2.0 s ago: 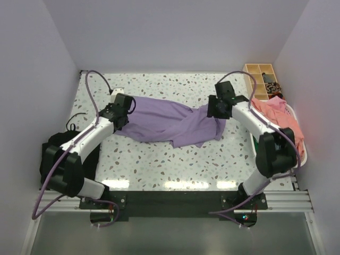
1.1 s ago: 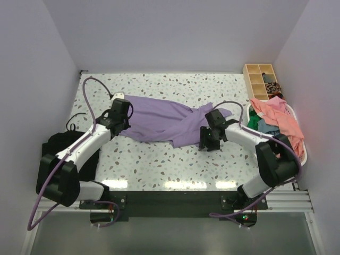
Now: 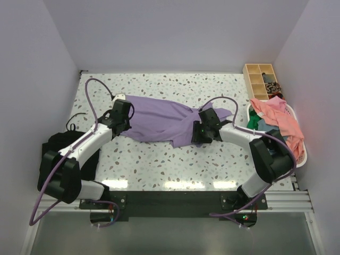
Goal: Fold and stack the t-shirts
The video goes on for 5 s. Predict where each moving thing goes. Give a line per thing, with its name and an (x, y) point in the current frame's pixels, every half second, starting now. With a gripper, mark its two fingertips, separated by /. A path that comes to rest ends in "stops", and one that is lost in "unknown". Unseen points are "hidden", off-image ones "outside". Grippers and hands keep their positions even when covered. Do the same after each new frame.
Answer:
purple t-shirt: (171, 122) (171, 122) (171, 123) (175, 129) (176, 132) (176, 132) (176, 133) (177, 143) (177, 151) stops
robot's left gripper: (122, 125)/(123, 125) (123, 125)/(124, 125) (123, 125)/(124, 125) (124, 126)/(125, 126) (125, 126)/(126, 126) (144, 97)/(145, 96) (144, 125)/(145, 125) (143, 140)/(144, 140) (144, 128)/(147, 128) (134, 110)/(142, 109) (130, 110)/(140, 109)
robot's right gripper: (192, 141)/(199, 142) (192, 143)/(199, 144) (191, 148)/(199, 148) (199, 165)/(207, 166) (209, 156)/(220, 158) (197, 123)/(206, 123) (196, 149)/(205, 149) (196, 170)/(204, 171) (206, 140)/(217, 142) (222, 129)/(232, 134) (224, 127)/(233, 132)

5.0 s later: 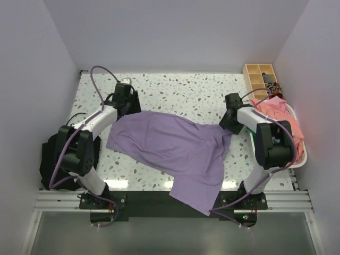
purple t-shirt: (176, 153) (177, 150) (178, 147) (182, 141) (183, 141) (183, 141) (183, 141) (183, 141) (183, 139) (182, 137) (181, 137)
robot's left gripper: (129, 110)/(140, 109) (129, 111)/(139, 109) (128, 108)/(138, 107) (121, 108)/(131, 105) (118, 108)/(129, 105) (115, 107)/(124, 105) (118, 105)/(126, 103) (116, 110)/(125, 108) (124, 104)/(124, 104) (118, 101)/(118, 101) (116, 102)/(116, 102)
robot's right gripper: (224, 128)/(233, 133) (227, 129)/(227, 129) (226, 100)/(226, 100) (220, 84)/(220, 84) (216, 85)/(216, 85) (215, 85)/(215, 85) (215, 86)/(215, 86) (215, 87)/(215, 87) (215, 81)/(215, 81) (220, 84)/(220, 84) (221, 96)/(221, 96)

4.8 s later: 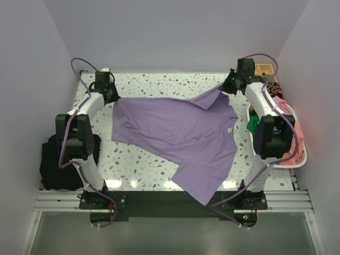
purple t-shirt: (181, 136) (182, 140) (183, 144) stops
robot's left gripper: (116, 98)/(116, 98) (115, 113)/(115, 113) (114, 115)/(114, 115) (110, 118)/(115, 116) (107, 112)/(113, 110) (117, 123)/(122, 121) (123, 127)/(128, 126) (121, 138)/(127, 135) (121, 136)/(126, 133) (123, 135)/(123, 135) (125, 134)/(125, 134)
robot's right gripper: (220, 89)/(220, 89) (223, 109)/(223, 109) (222, 126)/(222, 126) (222, 124)/(229, 127) (215, 116)/(221, 119) (189, 118)/(195, 120) (164, 123)/(170, 122) (164, 126)/(170, 126) (165, 128)/(171, 128) (167, 131)/(173, 131) (171, 137)/(177, 136)

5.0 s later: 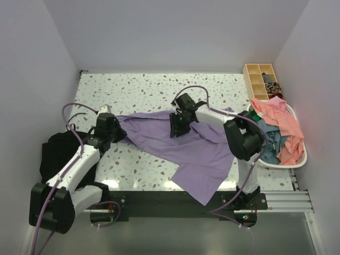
purple t-shirt: (183, 145) (179, 147) (174, 150) (172, 150) (172, 146) (172, 139) (174, 132) stops
robot's left gripper: (125, 132)/(125, 132) (122, 155)/(122, 155) (109, 165)/(116, 161) (110, 146)/(121, 141) (126, 134)/(136, 130) (134, 110)/(143, 108) (130, 110)/(143, 106) (111, 113)/(123, 106) (112, 112)/(124, 105) (113, 110)/(124, 102) (115, 108)/(123, 100)
robot's right gripper: (171, 136)/(176, 136) (168, 144)/(173, 143) (171, 150)/(177, 149) (185, 149)/(192, 146) (198, 127)/(205, 127) (200, 109)/(206, 111) (198, 106)/(205, 107) (200, 107)/(207, 109) (200, 112)/(207, 113) (201, 115)/(208, 116) (202, 115)/(209, 116)

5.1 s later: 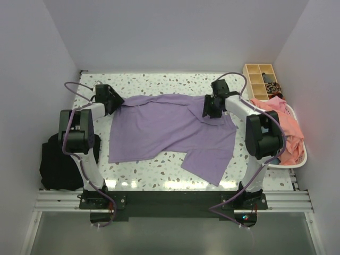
robot's left gripper: (116, 108)/(123, 101) (118, 104)/(120, 102) (115, 101)/(117, 99) (116, 100)/(117, 100) (117, 100)/(117, 100) (117, 101)/(117, 101) (113, 103)/(114, 103) (110, 102)/(110, 102) (105, 108)/(113, 104) (122, 98)/(130, 93) (122, 103)/(130, 98)
robot's right gripper: (204, 116)/(211, 117) (220, 117)/(226, 121) (217, 117)/(223, 120) (218, 117)/(223, 121) (218, 118)/(224, 122) (220, 120)/(220, 120) (225, 107)/(225, 107) (229, 112)/(230, 112) (232, 113)/(239, 117) (214, 107)/(219, 110) (214, 108)/(219, 111)

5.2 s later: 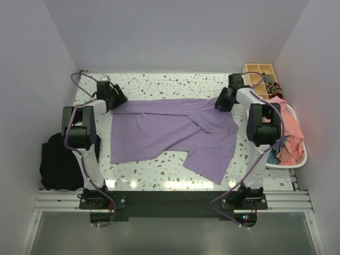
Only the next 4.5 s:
purple t-shirt: (175, 132) (176, 131) (176, 131) (176, 131) (176, 133) (175, 140) (175, 139) (174, 136) (172, 126) (172, 124)
robot's left gripper: (118, 104)/(127, 99) (116, 102)/(124, 97) (125, 99)/(137, 94) (128, 132)/(142, 127) (127, 129)/(141, 123) (123, 129)/(138, 124) (130, 108)/(143, 102) (132, 110)/(145, 105) (130, 99)/(144, 94) (115, 104)/(130, 97)
robot's right gripper: (216, 107)/(221, 110) (216, 106)/(221, 109) (221, 102)/(227, 105) (212, 140)/(220, 142) (215, 148)/(223, 151) (219, 149)/(229, 153) (207, 123)/(220, 127) (203, 120)/(217, 123) (196, 106)/(212, 108) (211, 100)/(229, 104)

